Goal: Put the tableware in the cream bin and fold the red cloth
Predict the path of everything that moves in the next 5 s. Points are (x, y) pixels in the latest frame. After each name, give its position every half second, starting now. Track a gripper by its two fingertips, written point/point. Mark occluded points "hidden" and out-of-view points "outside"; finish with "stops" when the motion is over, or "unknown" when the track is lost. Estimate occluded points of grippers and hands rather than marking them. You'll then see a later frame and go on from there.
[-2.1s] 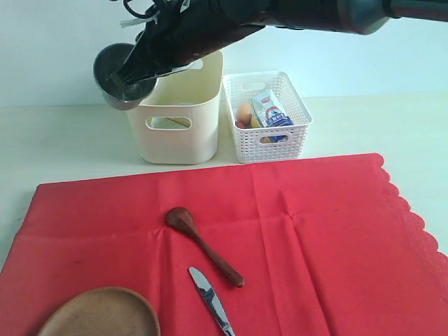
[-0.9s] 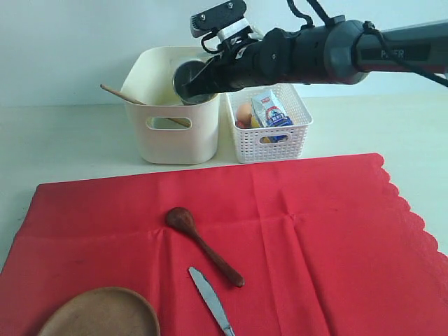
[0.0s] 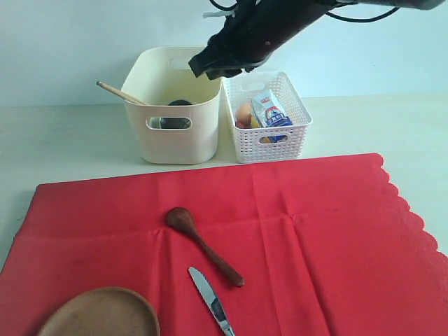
robot's right gripper: (206, 74)/(223, 66) (249, 126)/(249, 126) (298, 168)/(298, 168) (321, 186)/(321, 186) (321, 184)/(321, 184) (321, 184)/(321, 183) (321, 183)/(321, 183) (321, 182)/(321, 182) (320, 189)/(321, 189) (281, 187)/(281, 187) (249, 185)/(256, 181)

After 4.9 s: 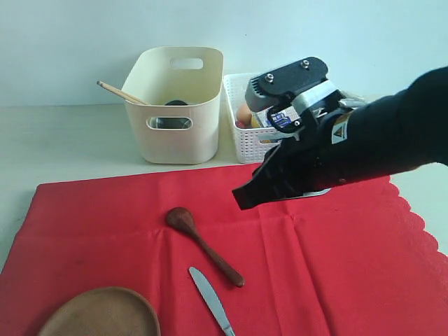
dark wooden spoon: (202, 244) (202, 244) (202, 244) (200, 245) (199, 241) (193, 220) (186, 205) (156, 96) (193, 40) (184, 15) (192, 29)
robot's right gripper: (256, 180)/(258, 179) (220, 218)/(237, 207) (185, 242)/(202, 225) (188, 251)/(202, 236) (193, 243)/(197, 239) (186, 222)/(190, 218) (181, 208)/(185, 203) (152, 98)/(158, 94) (191, 14)/(197, 11) outside (185, 16)/(191, 15)

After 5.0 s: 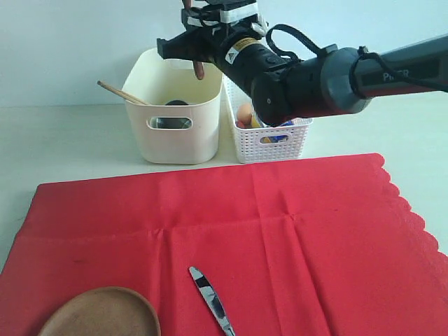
dark wooden spoon: (192, 29) (195, 49) hidden (216, 91) stops
robot's right gripper: (185, 16)/(191, 15) (191, 48)/(197, 47) (185, 65)/(203, 60) (181, 61)/(211, 51) (197, 73)/(222, 61) (216, 99)/(240, 86) (265, 146)/(288, 135) (267, 205)/(289, 193) (267, 232)/(288, 218) (255, 265)/(274, 248) (256, 269)/(273, 250)

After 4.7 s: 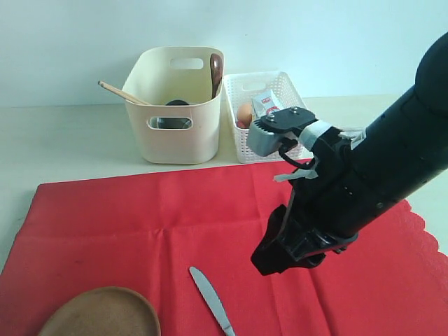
steel table knife: (218, 313) (218, 313) (218, 313) (218, 313) (218, 313) (217, 313) (215, 291) (213, 270) (193, 161) (242, 64) (221, 50)
robot's right gripper: (255, 266)/(274, 249) (246, 304)/(260, 278) outside outside/(246, 328) outside/(249, 331) outside outside (214, 287)/(222, 279) (196, 184)/(205, 179) (234, 73)/(243, 70) (212, 49)/(220, 47)

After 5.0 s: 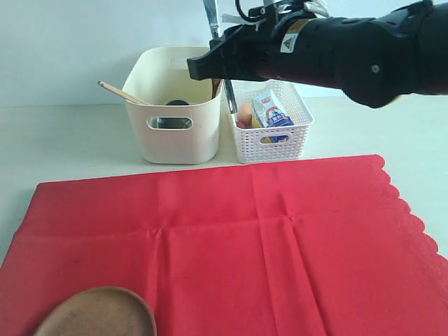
dark metal cup: (174, 117) (174, 117) (174, 117) (174, 117) (169, 115) stops
steel table knife: (221, 50) (199, 48) (177, 45) (170, 50) (173, 76) (175, 102) (181, 102) (183, 102) hidden hidden hidden
robot's right gripper: (212, 49)/(220, 47) (185, 43)/(192, 41) (166, 47)/(173, 44) (168, 55)/(174, 51) (179, 75)/(184, 71) (177, 83)/(204, 65) (223, 52)/(228, 49) (249, 103)/(249, 103) (216, 159)/(216, 159) (179, 204)/(179, 204) (133, 302)/(134, 301)

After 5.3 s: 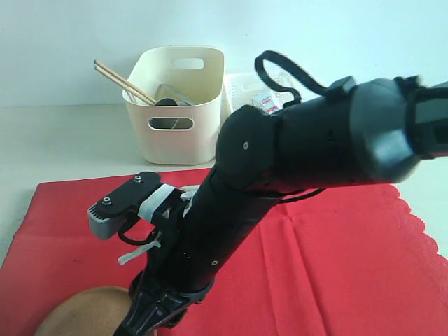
round brown wooden plate: (95, 326) (95, 326) (93, 327) (91, 330) (85, 335) (120, 316) (155, 296) (173, 230) (181, 133) (185, 49) (185, 44)
robot's right gripper: (133, 331)/(153, 304) (128, 334)/(156, 308) outside/(155, 318) outside/(151, 330) outside (133, 309)/(140, 304) (176, 259)/(181, 255) (210, 210)/(214, 208) (226, 107)/(230, 107) (228, 24)/(231, 25) (222, 29)/(226, 31)

